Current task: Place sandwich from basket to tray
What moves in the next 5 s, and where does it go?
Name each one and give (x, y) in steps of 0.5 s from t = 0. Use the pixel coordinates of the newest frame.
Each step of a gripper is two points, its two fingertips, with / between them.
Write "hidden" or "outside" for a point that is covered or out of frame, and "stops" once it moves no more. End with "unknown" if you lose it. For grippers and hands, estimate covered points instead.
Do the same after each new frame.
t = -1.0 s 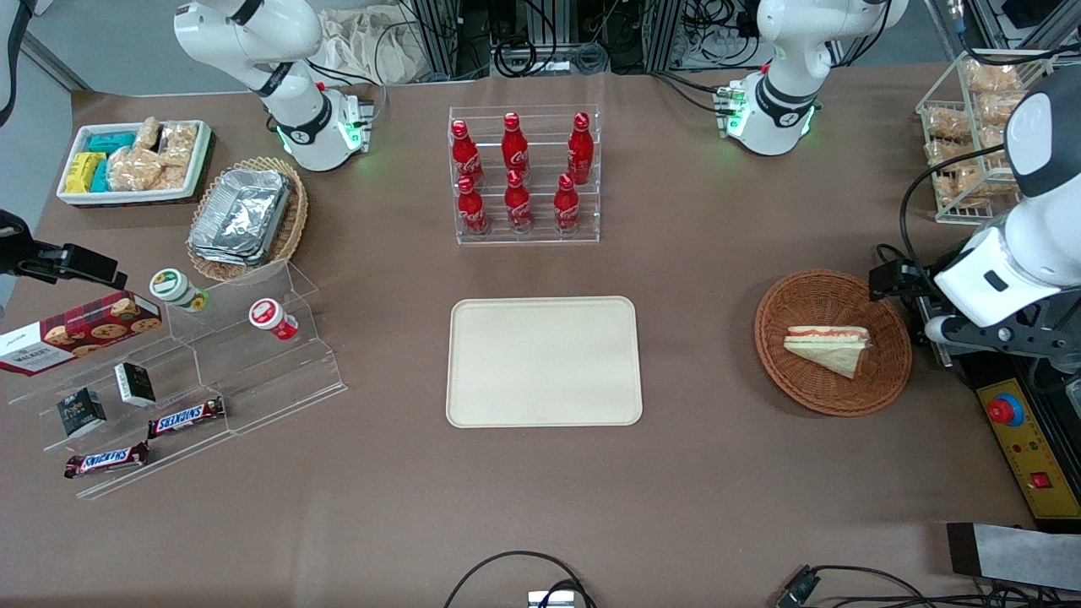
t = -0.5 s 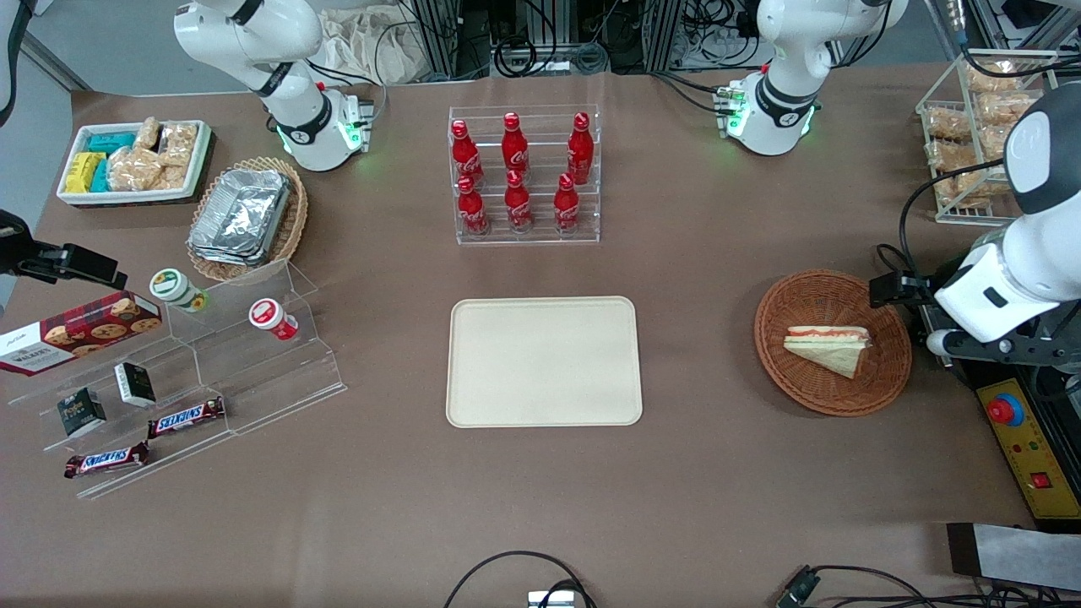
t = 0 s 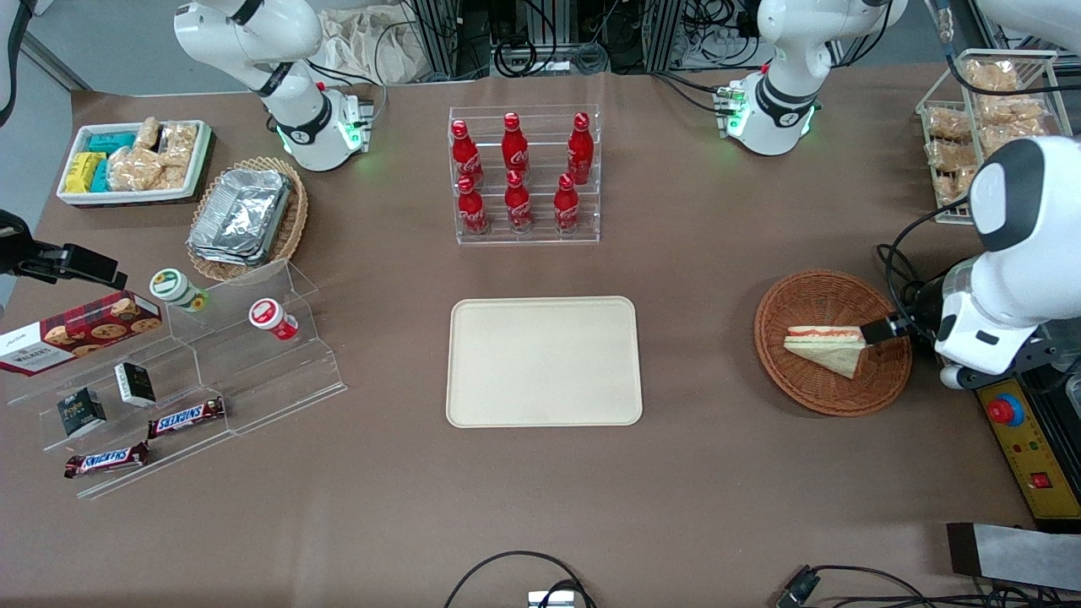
wrapped triangular sandwich: (828, 348) (828, 348) (828, 348) (828, 348) (831, 345) (831, 347) (795, 342) (670, 342) (622, 365) stops
gripper: (867, 332)/(922, 313) (858, 353)/(895, 322) (840, 353)/(870, 319) (839, 355)/(866, 321) (841, 358)/(858, 333) (860, 359)/(869, 347) (816, 355)/(825, 348) (656, 345)/(667, 344) (614, 374)/(623, 373) (608, 377)/(638, 376) (701, 370)/(758, 360)

